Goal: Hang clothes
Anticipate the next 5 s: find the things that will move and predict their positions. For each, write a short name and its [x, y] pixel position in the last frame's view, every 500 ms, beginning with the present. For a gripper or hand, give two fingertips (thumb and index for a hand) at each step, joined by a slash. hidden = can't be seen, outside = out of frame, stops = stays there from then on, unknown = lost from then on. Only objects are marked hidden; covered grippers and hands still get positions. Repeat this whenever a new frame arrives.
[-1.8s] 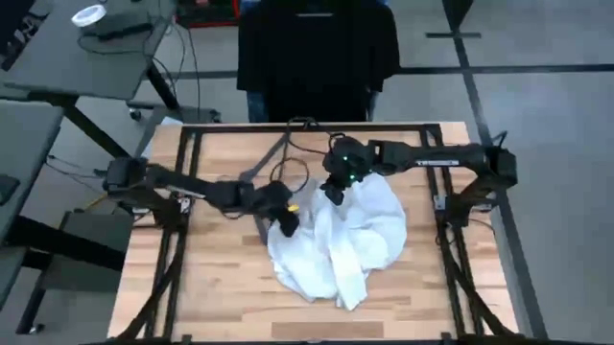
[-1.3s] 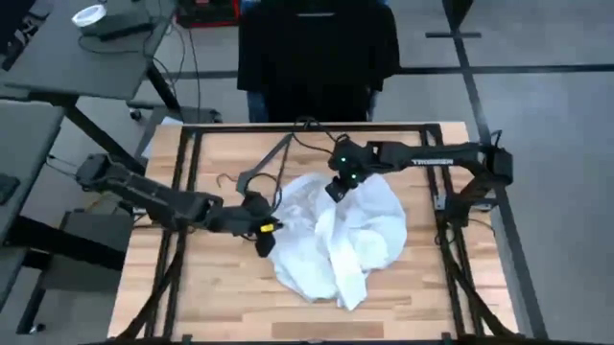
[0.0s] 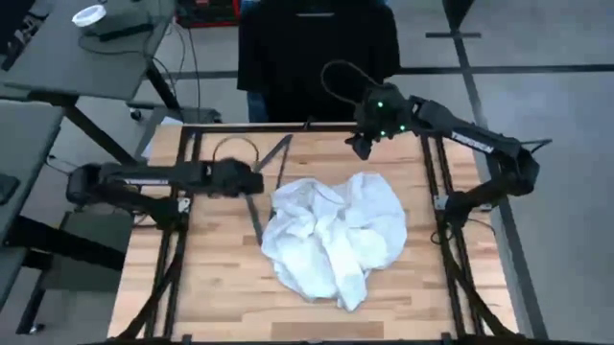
robot's left gripper: [246, 187]/[254, 186] [247, 199]/[255, 199] [243, 201]/[252, 202] [243, 201]/[251, 202] [244, 201]/[252, 201] [245, 200]/[253, 202] [245, 199]/[253, 201] [244, 200]/[251, 202] [244, 199]/[246, 200] [249, 187]/[249, 187] [255, 173]/[256, 173]

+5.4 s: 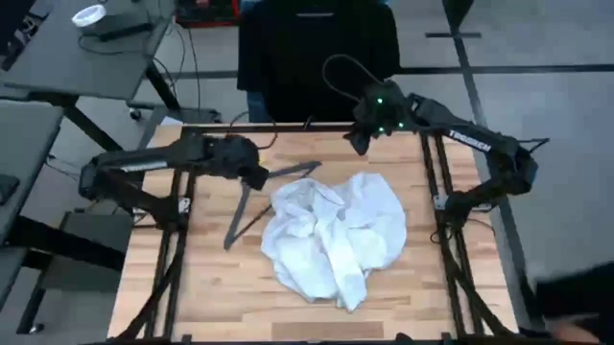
grey clothes hanger: [263, 193] [263, 193] [263, 193] [263, 192] [267, 192] [270, 189] [262, 170] [268, 150] [281, 133] [289, 120] [292, 114]
human hand: outside [579, 159]/[575, 174] [561, 156]/[553, 172] [559, 167]/[554, 180] [488, 116]/[489, 128] outside outside outside outside outside outside
robot's left gripper: [247, 166]/[255, 170] [248, 193]/[255, 196] [239, 198]/[246, 201] [237, 204]/[244, 207] [239, 202]/[242, 203] [247, 198]/[249, 199] [231, 172]/[234, 174] [241, 147]/[243, 150] [248, 128]/[250, 132] [255, 117]/[258, 120] [257, 111]/[260, 115]
robot's right gripper: [344, 137]/[349, 129] [345, 138]/[349, 130] [345, 139]/[350, 131] [346, 140]/[350, 131] [346, 140]/[350, 131] [344, 137]/[349, 128] [341, 129]/[345, 121] [340, 107]/[345, 100] [350, 110]/[350, 105] [344, 126]/[341, 120] [341, 122]/[337, 117]

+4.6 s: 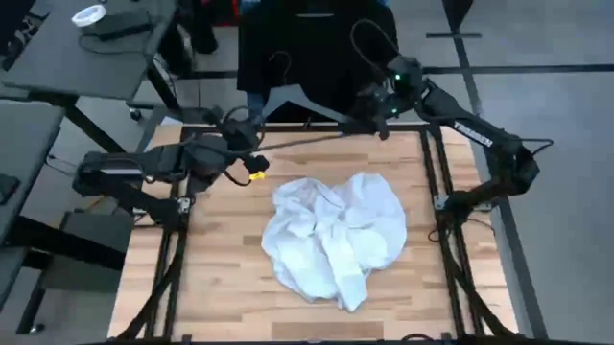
white shirt: [335, 238] [335, 238] [335, 238] [335, 238] [334, 237] [333, 236] [332, 235] [330, 231] [329, 227] [320, 212] [305, 190]
grey clothes hanger: [291, 117] [293, 113] [316, 107] [356, 100] [373, 111] [379, 127] [384, 142] [380, 150] [359, 153] [331, 151] [302, 145]
robot's left gripper: [256, 115]/[259, 118] [257, 111]/[260, 115] [254, 123]/[263, 131] [267, 168]/[272, 175] [288, 181]/[291, 187] [289, 196]/[290, 201] [290, 185]/[290, 185] [291, 164]/[291, 164] [294, 158]/[294, 158] [297, 148]/[297, 148] [294, 120]/[294, 120]
robot's right gripper: [342, 129]/[339, 122] [341, 121]/[337, 117] [352, 113]/[352, 111] [407, 120]/[408, 118] [421, 130]/[421, 129] [422, 132]/[422, 131] [431, 148]/[431, 147] [429, 161]/[429, 159] [403, 158]/[403, 157] [370, 163]/[370, 162] [334, 155]/[334, 154]

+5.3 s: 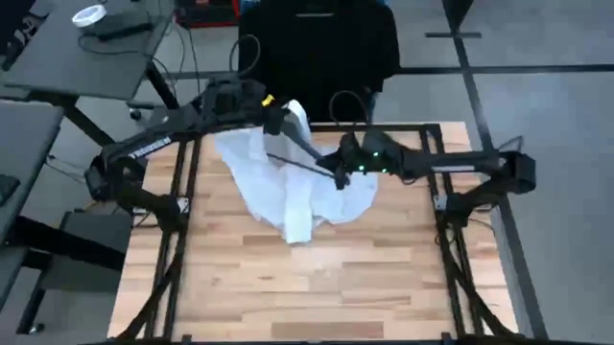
white shirt: [296, 176] [291, 178] [287, 179] [287, 179] [287, 179] [287, 179] [288, 178] [287, 179] [287, 179] [286, 178] [281, 180]
grey clothes hanger: [285, 142] [280, 147] [275, 147] [273, 144] [272, 144] [272, 144] [272, 144] stops
robot's left gripper: [291, 112]/[291, 112] [283, 117]/[286, 122] [265, 110]/[270, 118] [238, 120]/[243, 128] [214, 146]/[217, 154] [239, 143]/[241, 151] [233, 145]/[236, 153] [223, 134]/[226, 143] [226, 144]/[228, 153] [254, 143]/[255, 151] [274, 136]/[276, 143]

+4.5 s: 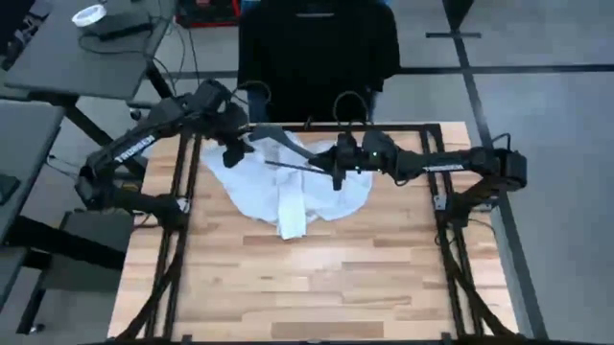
white shirt: [286, 178] [281, 180] [275, 182] [267, 179] [266, 177] [267, 174] [268, 171] [268, 170] [268, 170] [266, 169] [267, 161]
grey clothes hanger: [271, 148] [268, 146] [265, 144] [260, 136] [259, 131] [262, 124] [266, 115] [268, 112] [266, 117] [261, 122] [261, 115]
robot's left gripper: [254, 143]/[255, 151] [274, 136]/[276, 143] [273, 138]/[273, 140] [261, 128]/[261, 130] [262, 120]/[262, 122] [263, 113]/[263, 115] [261, 107]/[261, 109] [263, 99]/[263, 101] [265, 97]/[266, 99] [259, 114]/[260, 116] [259, 107]/[260, 109]
robot's right gripper: [308, 159]/[309, 158] [308, 158]/[308, 157] [313, 153]/[315, 147] [345, 129]/[351, 119] [306, 157]/[309, 149] [312, 159]/[317, 152] [312, 165]/[316, 158] [305, 158]/[311, 151] [299, 146]/[302, 144] [329, 119]/[329, 119] [338, 108]/[338, 108]

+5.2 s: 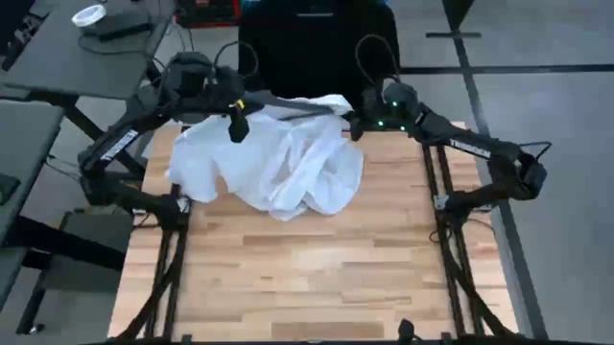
white shirt: [268, 158] [271, 154] [271, 146] [275, 151] [276, 152] [279, 153] [283, 157] [283, 158] [282, 158] [283, 159] [288, 162]
grey clothes hanger: [263, 111] [261, 113] [258, 99] [269, 106] [270, 107] [271, 108] [272, 114] [272, 115] [271, 116] stops
robot's left gripper: [263, 102]/[263, 104] [262, 106]/[263, 108] [261, 80]/[262, 82] [271, 95]/[272, 97] [271, 98]/[271, 100] [272, 92]/[272, 94] [276, 105]/[276, 107] [276, 106]/[276, 108] [282, 109]/[282, 113] [287, 109]/[287, 113] [291, 110]/[291, 114]
robot's right gripper: [339, 112]/[339, 112] [345, 98]/[345, 98] [336, 108]/[336, 108] [322, 137]/[323, 133] [335, 147]/[333, 130] [364, 116]/[368, 98] [357, 125]/[356, 109] [339, 123]/[338, 116] [331, 126]/[331, 124] [328, 128]/[328, 125] [318, 132]/[317, 127]

